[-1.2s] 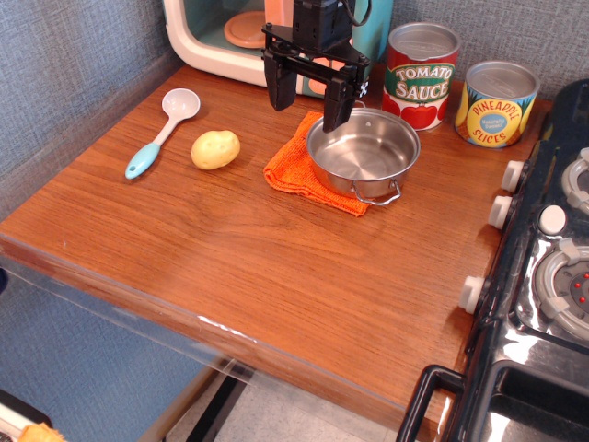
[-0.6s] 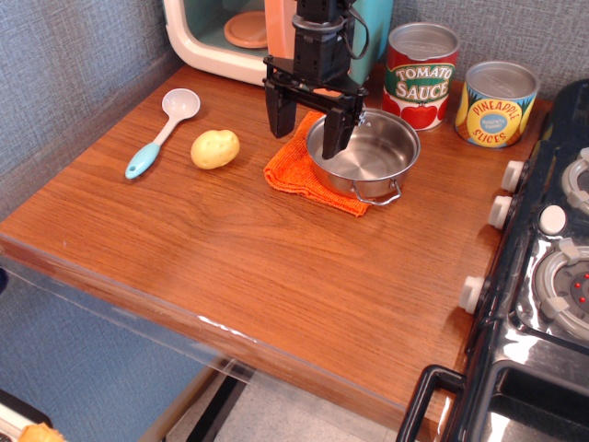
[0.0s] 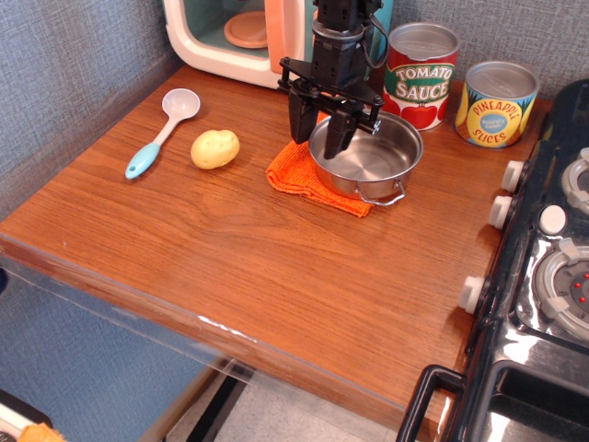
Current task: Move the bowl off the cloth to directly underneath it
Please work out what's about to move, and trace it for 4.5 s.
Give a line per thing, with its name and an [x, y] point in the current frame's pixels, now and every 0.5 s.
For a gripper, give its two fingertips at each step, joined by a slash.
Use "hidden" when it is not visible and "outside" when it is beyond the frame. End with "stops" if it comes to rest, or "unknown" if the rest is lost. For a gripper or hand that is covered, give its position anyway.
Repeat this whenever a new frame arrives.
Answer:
silver metal pot: [365, 157] [369, 172] [380, 173] [381, 171] [368, 171] [343, 191] [306, 223] [296, 241] [291, 252] [292, 251]
black robot gripper: [301, 142]/[331, 157] [313, 150]/[322, 155] [326, 143]/[336, 147] [332, 133]/[341, 137] [324, 130]/[333, 134] [299, 147]/[308, 152] [258, 177]/[267, 182] [239, 203]/[248, 209] [224, 217]/[241, 224] [213, 179]/[260, 196]

